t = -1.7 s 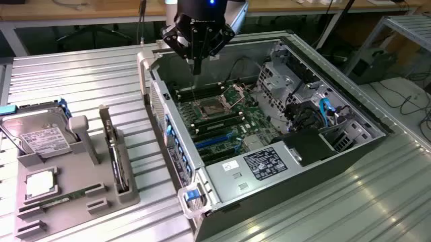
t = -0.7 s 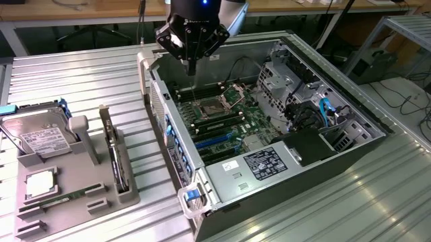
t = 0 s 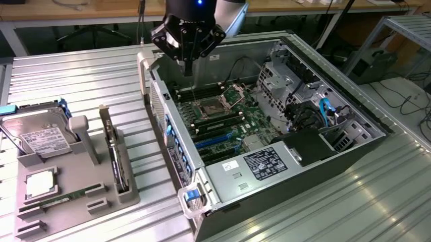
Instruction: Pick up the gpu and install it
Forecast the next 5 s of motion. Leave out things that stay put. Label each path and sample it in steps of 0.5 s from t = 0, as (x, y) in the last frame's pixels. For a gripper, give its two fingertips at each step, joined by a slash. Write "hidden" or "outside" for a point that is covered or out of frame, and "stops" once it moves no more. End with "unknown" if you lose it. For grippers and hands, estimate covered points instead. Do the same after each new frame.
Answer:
gripper: (187, 73)/(187, 73) (185, 74)/(184, 74) (182, 74)/(182, 74) (180, 75)/(179, 75) (178, 75)/(177, 75) (175, 76)/(175, 76) (174, 77)/(173, 77) (173, 79)/(173, 79) (172, 80)/(172, 80) stops

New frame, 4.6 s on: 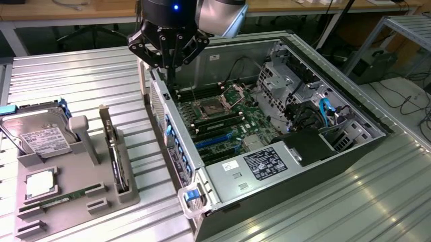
gripper: (171, 81)/(171, 81) (170, 82)/(170, 82) (169, 83)/(168, 83) (167, 83)/(167, 83) (166, 84)/(166, 84) (165, 85)/(164, 85) (163, 85)/(163, 85) (162, 86)/(162, 86) (161, 86)/(161, 86) stops

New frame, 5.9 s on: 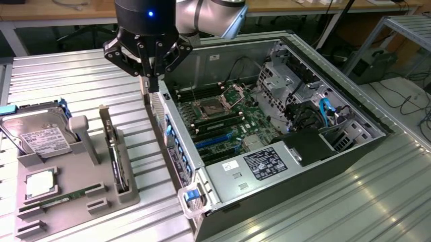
gripper: (155, 89)/(154, 89) (151, 90)/(151, 90) (148, 91)/(148, 91) (146, 92)/(145, 92) (143, 93)/(143, 93) (140, 94)/(140, 94) (137, 95)/(137, 95) (135, 96)/(135, 96) (133, 97)/(133, 97) (130, 98)/(130, 98) (127, 99)/(127, 99)

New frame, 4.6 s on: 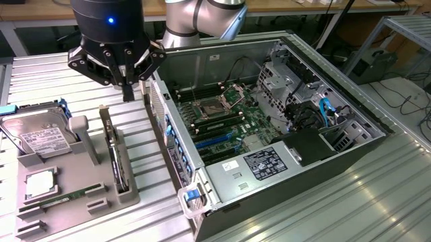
gripper: (130, 98)/(129, 98) (126, 99)/(125, 99) (118, 100)/(117, 100) (110, 102)/(110, 102) (100, 104)/(100, 104) (96, 102)/(96, 102) (94, 103)/(94, 103) (94, 103)/(94, 103) (94, 103)/(94, 103) (101, 102)/(87, 104) (107, 100)/(80, 104)

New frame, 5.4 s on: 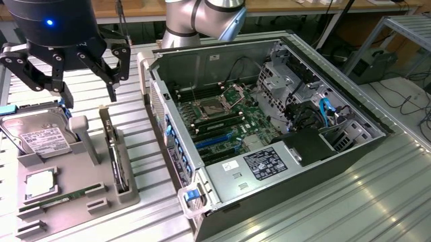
gripper: (112, 98)/(74, 104) (112, 99)/(73, 106) (113, 101)/(74, 109) (113, 103)/(75, 111) (114, 106)/(76, 113) (114, 108)/(78, 116) (115, 111)/(79, 118) (116, 113)/(80, 121) (117, 116)/(81, 124) (117, 119)/(82, 127) (118, 121)/(84, 129)

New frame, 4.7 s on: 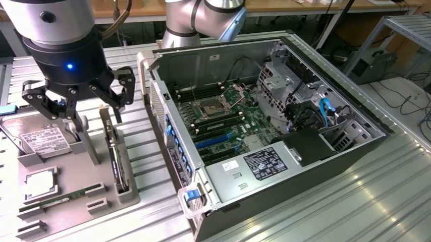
gripper: (118, 120)/(83, 128) (118, 122)/(84, 130) (119, 125)/(85, 133) (120, 129)/(87, 137) (121, 133)/(88, 141) (122, 137)/(90, 145) (123, 140)/(91, 148) (124, 143)/(93, 151) (125, 146)/(94, 155) (126, 150)/(95, 158) (127, 152)/(97, 161)

